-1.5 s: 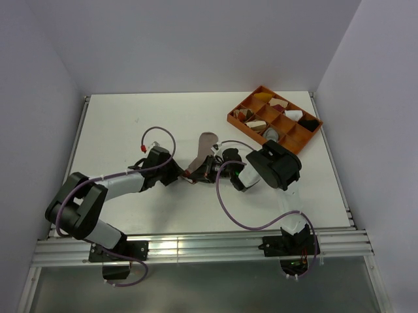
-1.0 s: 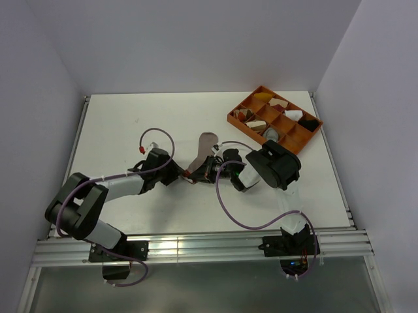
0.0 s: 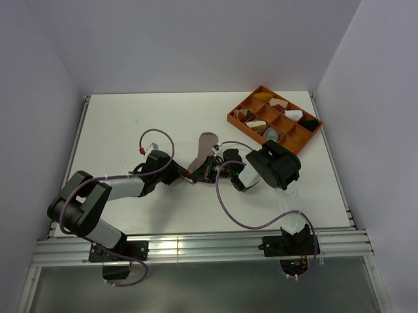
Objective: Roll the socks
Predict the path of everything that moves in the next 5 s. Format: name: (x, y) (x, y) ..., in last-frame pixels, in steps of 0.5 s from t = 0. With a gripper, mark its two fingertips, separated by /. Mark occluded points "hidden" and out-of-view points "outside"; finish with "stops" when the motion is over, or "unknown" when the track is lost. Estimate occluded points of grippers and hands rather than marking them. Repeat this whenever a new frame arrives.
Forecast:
taupe sock with red-striped cuff: (203, 156) (204, 157) (204, 157) (205, 157) (201, 154) (208, 159) (211, 158) (211, 158) (213, 157) (221, 155) (220, 155)
robot's left gripper: (180, 175)/(185, 170) (185, 174)/(187, 172) (187, 174)/(188, 173) (187, 174)/(187, 174) (185, 174)/(186, 173) (188, 174)/(189, 174) (188, 174)/(189, 174) (189, 174)/(189, 174) (185, 175)/(192, 172) (183, 163)/(192, 157) (200, 161)/(208, 158)
robot's right gripper: (189, 177)/(189, 177) (189, 177)/(189, 177) (195, 174)/(199, 175) (204, 162)/(208, 162) (200, 157)/(205, 157) (207, 164)/(212, 163) (190, 176)/(198, 170) (188, 183)/(194, 177) (194, 179)/(194, 179) (203, 175)/(203, 175) (201, 176)/(201, 176)

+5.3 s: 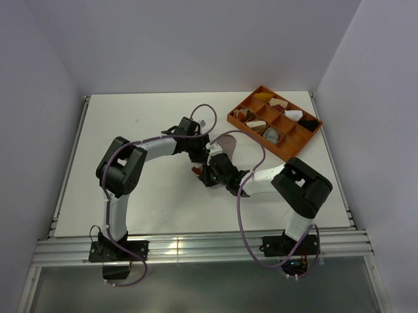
taupe sock with red-striped cuff: (220, 155) (212, 153) (204, 151) (197, 152) (196, 153) (196, 153) (196, 153) (196, 153) stops
robot's left gripper: (208, 162)/(216, 160) (214, 162)/(214, 162) (198, 156)/(198, 156) (190, 157)/(191, 157) (173, 151)/(183, 145) (170, 180)/(177, 172) (178, 175)/(184, 168) (181, 172)/(185, 167) (184, 171)/(184, 170) stops
robot's right gripper: (201, 177)/(201, 177) (201, 177)/(201, 177) (199, 176)/(199, 176) (192, 177)/(192, 177) (190, 176)/(190, 176) (189, 176)/(189, 176) (189, 177)/(189, 177) (189, 177)/(189, 177) (190, 174)/(192, 175) (192, 168)/(199, 166) (189, 178)/(196, 172)

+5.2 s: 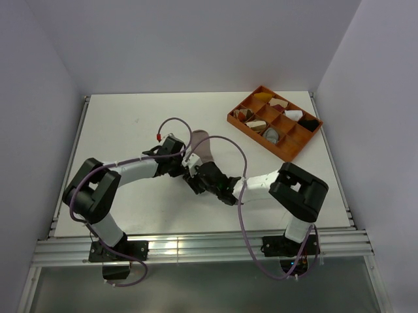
robot's left gripper: (186, 172)/(187, 171) (187, 171)/(188, 171) (181, 171)/(188, 167) (176, 167)/(185, 160) (182, 172)/(189, 167) (185, 173)/(191, 168) (190, 170)/(190, 170) (189, 171)/(189, 171) (189, 171)/(189, 171) (187, 172)/(190, 171) (176, 171)/(185, 165)
robot's right gripper: (189, 182)/(194, 175) (191, 178)/(192, 178) (190, 177)/(190, 177) (194, 175)/(194, 175) (196, 175)/(196, 175) (197, 175)/(197, 175) (198, 172)/(200, 173) (192, 176)/(198, 171) (192, 182)/(197, 176) (193, 180)/(193, 180) (194, 175)/(194, 175)

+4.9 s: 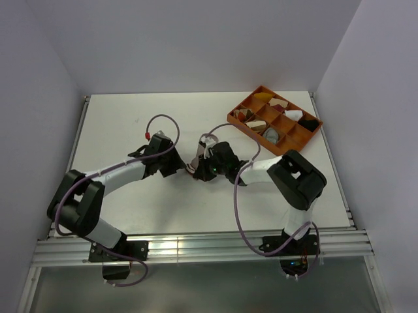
robot's left gripper: (176, 171)/(185, 166) (179, 171)/(188, 165) (182, 172)/(189, 167) (188, 169)/(189, 169) (188, 169)/(189, 169) (188, 170)/(189, 169) (188, 170)/(189, 169) (177, 170)/(187, 164) (180, 165)/(190, 159) (191, 167)/(196, 164) (194, 166)/(194, 166)
robot's right gripper: (194, 175)/(194, 175) (196, 176)/(196, 176) (196, 176)/(196, 176) (198, 174)/(198, 175) (193, 172)/(200, 169) (190, 179)/(196, 172) (193, 178)/(194, 176) (193, 176)/(193, 176) (193, 178)/(193, 178) stops

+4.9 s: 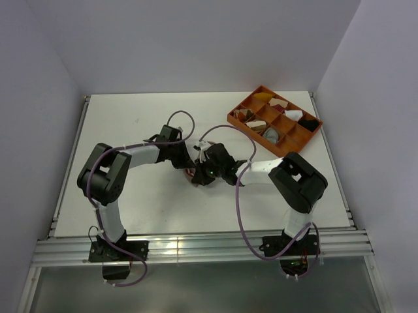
robot's left gripper: (194, 166)/(194, 166) (194, 165)/(194, 165) (178, 157)/(189, 151) (172, 178)/(182, 171) (178, 178)/(185, 172) (181, 176)/(183, 174) (182, 170)/(183, 170) (183, 169)/(184, 169) (182, 171)/(182, 171) (182, 171)/(182, 170) (167, 168)/(178, 163)
robot's right gripper: (193, 181)/(193, 181) (195, 181)/(195, 181) (194, 183)/(194, 183) (192, 182)/(192, 182) (191, 182)/(191, 182) (191, 181)/(191, 181) (194, 172)/(200, 169) (189, 180)/(196, 172) (184, 185)/(191, 176) (185, 180)/(185, 179) (186, 178)/(186, 178)

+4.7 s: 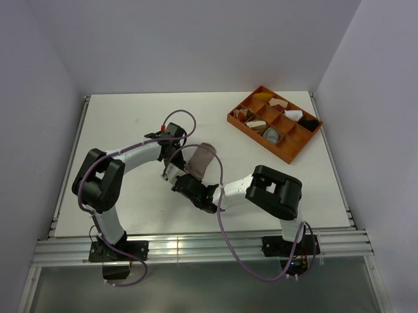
taupe sock with red-striped cuff: (198, 162) (196, 165) (195, 168) (193, 170) (193, 170) (193, 171) (192, 170) (190, 169) (188, 168) (189, 168) (191, 166)
robot's left gripper: (181, 170)/(183, 170) (164, 162)/(173, 154) (174, 173)/(182, 164) (174, 179)/(180, 171) (177, 180)/(181, 174) (179, 177)/(179, 177) (179, 171)/(179, 171) (176, 172)/(176, 172) stops
robot's right gripper: (185, 179)/(185, 179) (187, 179)/(187, 179) (186, 181)/(186, 181) (185, 182)/(185, 182) (185, 182)/(185, 182) (186, 177)/(191, 176) (195, 168)/(199, 167) (195, 167)/(200, 166) (195, 173)/(201, 171) (187, 171)/(192, 168) (174, 182)/(182, 173)

